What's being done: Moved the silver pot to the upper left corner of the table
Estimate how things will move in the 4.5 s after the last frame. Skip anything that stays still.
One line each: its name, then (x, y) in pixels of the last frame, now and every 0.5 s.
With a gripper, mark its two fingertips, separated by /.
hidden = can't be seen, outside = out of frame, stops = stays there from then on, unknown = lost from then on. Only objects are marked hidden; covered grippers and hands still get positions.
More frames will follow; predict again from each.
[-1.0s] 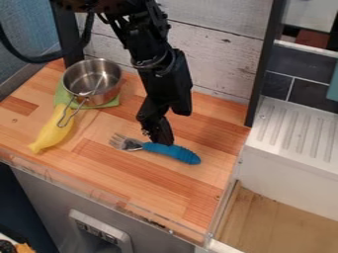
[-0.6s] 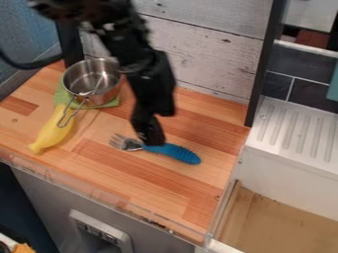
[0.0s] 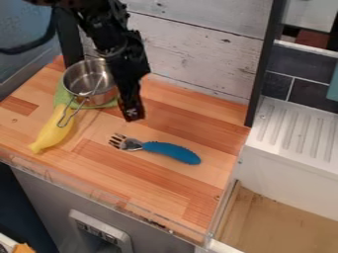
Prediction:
silver pot: (92, 84) (92, 84) (92, 84) (89, 84) (85, 89) (94, 81) (147, 98) (179, 110) (187, 114) (189, 116)
black robot gripper: (135, 119)/(129, 108) (117, 102)/(110, 88) (101, 107)/(93, 87) (98, 106)/(93, 92) (93, 107)/(90, 98) (101, 100)/(96, 93) (152, 125)/(148, 116) (184, 141)/(180, 130) (190, 148)/(188, 134) (193, 147)/(192, 126)

